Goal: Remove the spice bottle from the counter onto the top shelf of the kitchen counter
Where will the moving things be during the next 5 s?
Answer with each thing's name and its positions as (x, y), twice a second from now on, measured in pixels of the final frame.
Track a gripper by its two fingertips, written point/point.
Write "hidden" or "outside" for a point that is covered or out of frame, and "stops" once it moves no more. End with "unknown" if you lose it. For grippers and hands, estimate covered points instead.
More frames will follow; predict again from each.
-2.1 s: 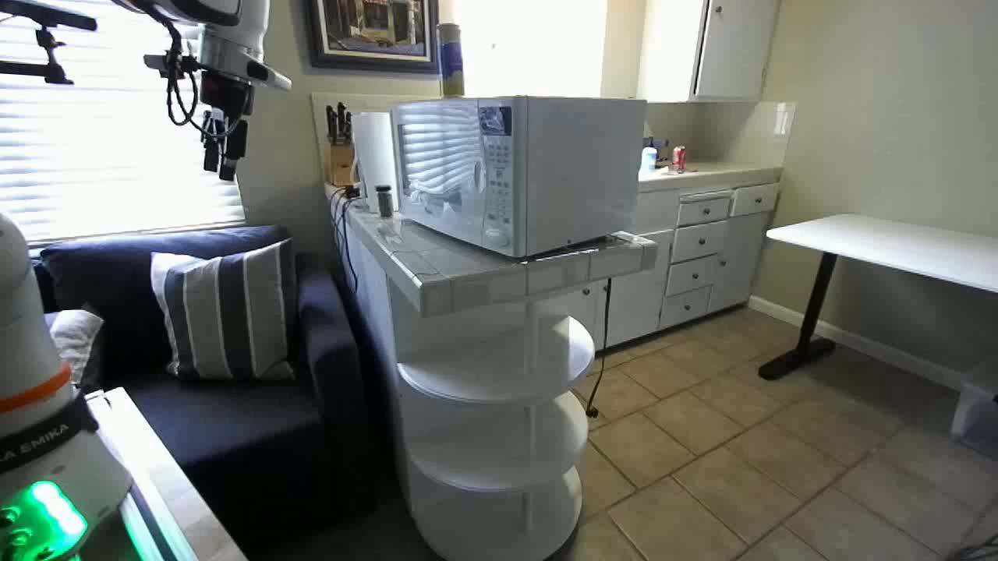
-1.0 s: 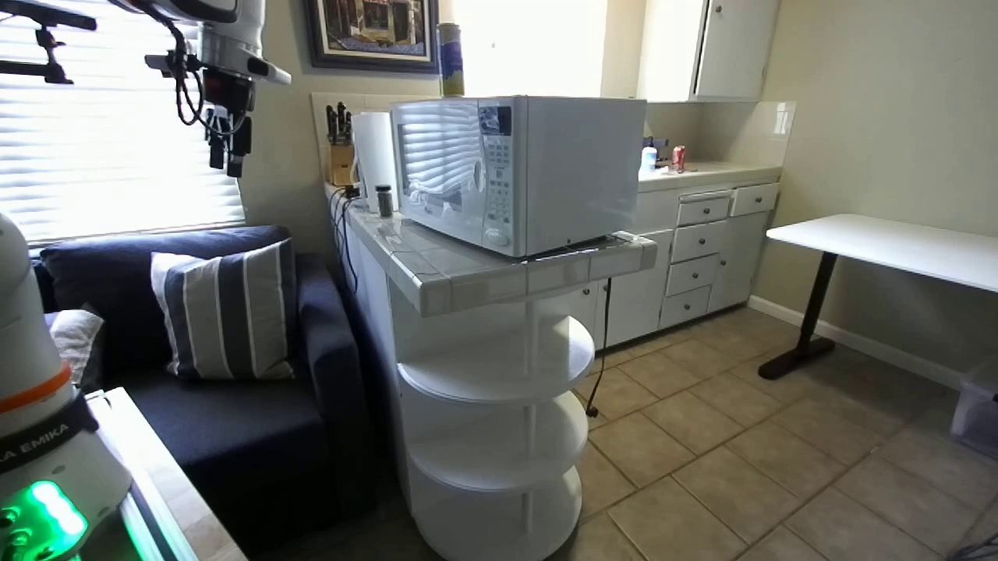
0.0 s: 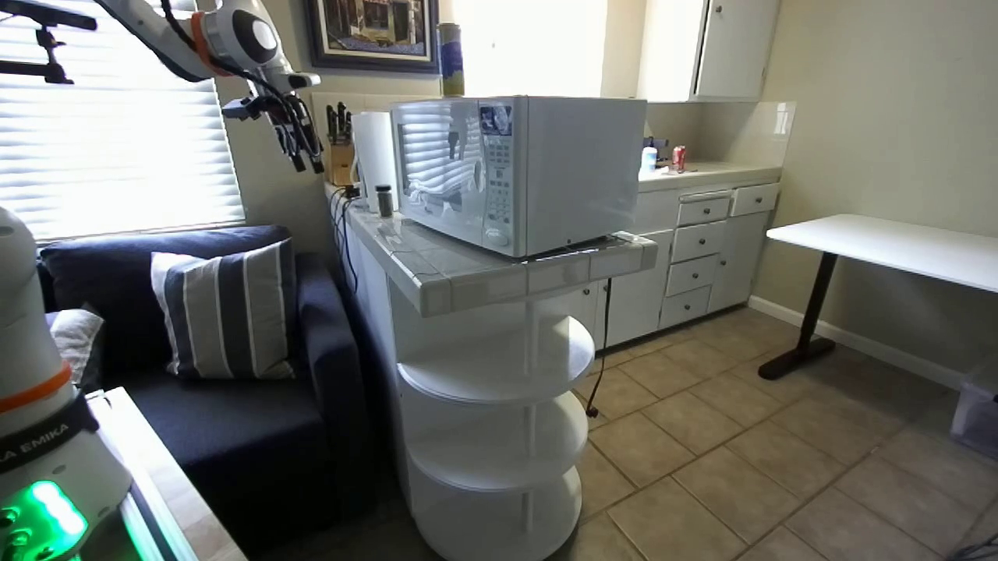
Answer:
gripper: (322, 172)/(304, 172) (345, 182)/(332, 178) (361, 188)/(351, 183) (363, 190)/(352, 184) (369, 189)/(357, 183) (380, 193)/(368, 186) (383, 194)/(374, 189) (386, 196)/(378, 192) (389, 196)/(382, 192) (389, 197)/(384, 194) (373, 192)/(368, 189)

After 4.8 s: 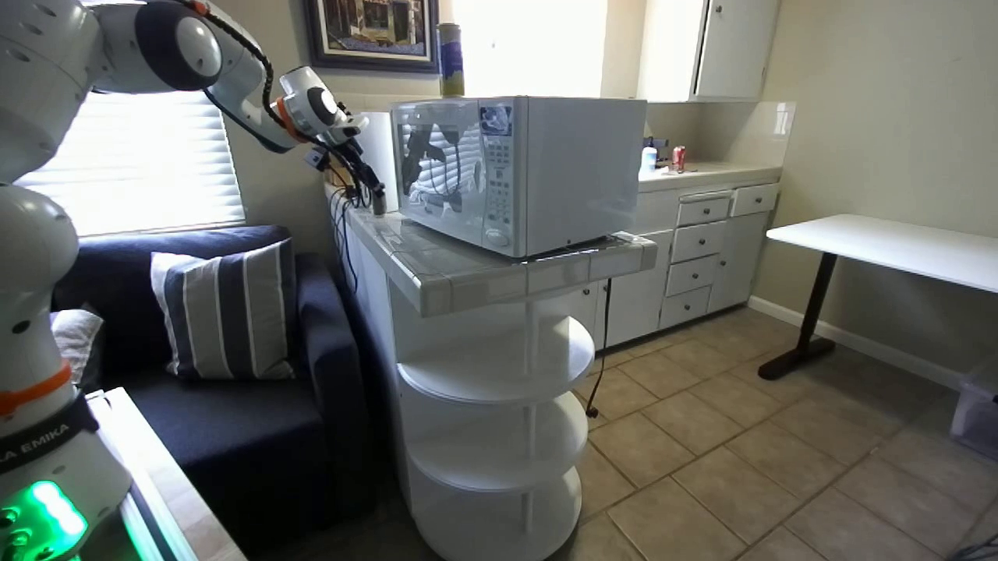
spice bottle with black cap: (379, 199) (356, 194) (342, 195) (334, 222) (335, 279) (352, 301) (357, 301) (372, 320) (379, 354) (387, 359) (396, 353)
gripper: (382, 195)/(376, 192) (359, 189)/(354, 186) (346, 186)/(339, 185) (341, 216)/(332, 212) (339, 279)/(330, 272) (355, 296)/(346, 289) (358, 296)/(349, 288) (386, 311)/(376, 305) (386, 351)/(374, 345) (396, 363)/(382, 359) (404, 345)/(388, 344)

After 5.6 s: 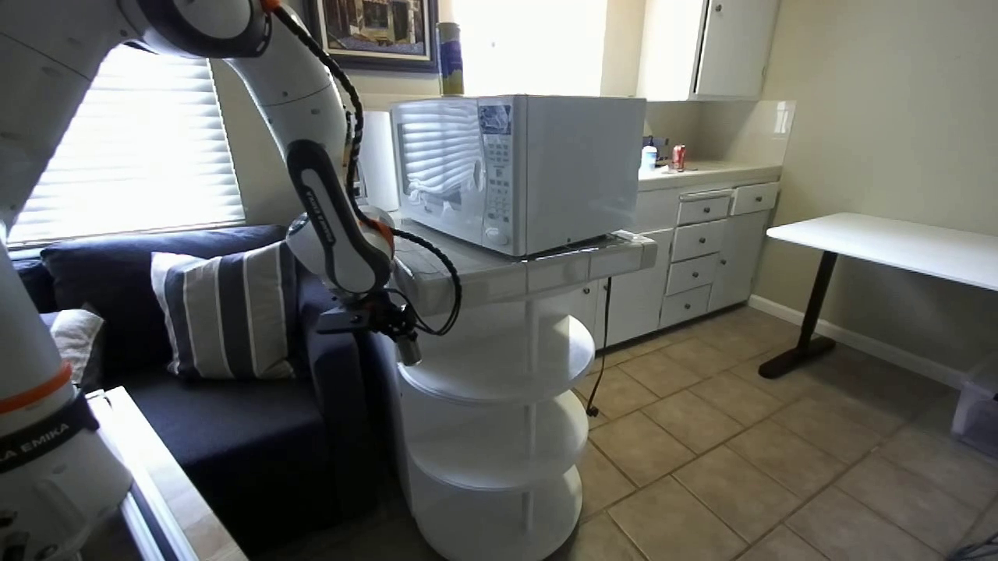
spice bottle with black cap: (407, 346) (409, 346) (412, 346) (415, 347) (420, 350) (423, 352) (423, 352) (423, 352) (425, 353) (431, 354) (434, 354)
gripper: (414, 338)/(399, 339) (414, 338)/(399, 340) (421, 344)/(405, 348) (417, 335)/(402, 341) (424, 344)/(409, 351) (426, 340)/(411, 347) (429, 337)/(406, 347) (429, 337)/(407, 346) (434, 330)/(410, 341) (444, 335)/(421, 346) (446, 337)/(423, 348)

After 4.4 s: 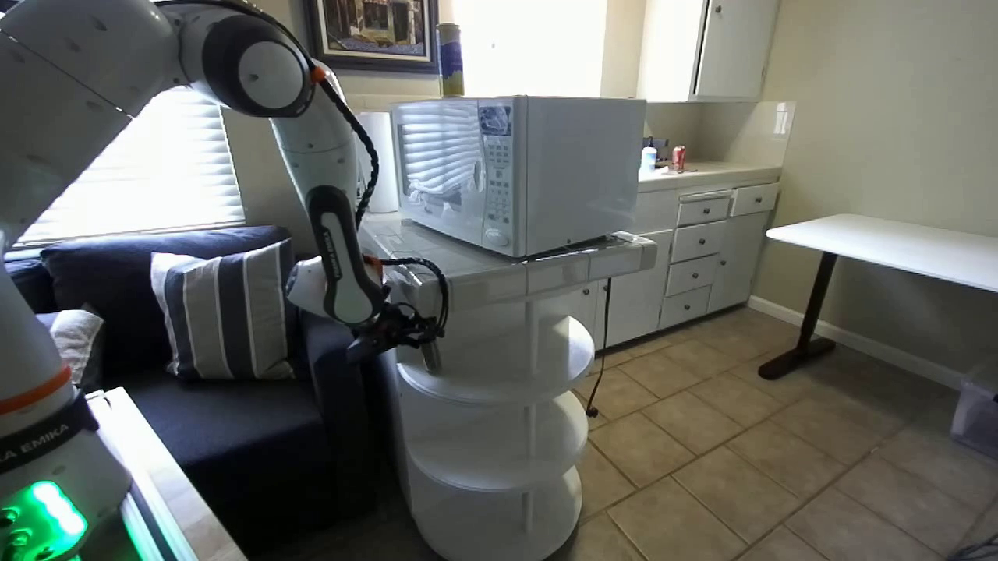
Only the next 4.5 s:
gripper: (442, 332)/(419, 343) (446, 337)/(423, 348) (436, 337)/(411, 347) (423, 353)/(393, 358) (399, 364)/(365, 362) (363, 355)/(325, 344) (331, 341)/(292, 327) (322, 331)/(291, 312) (318, 286)/(299, 268) (323, 249)/(305, 237)

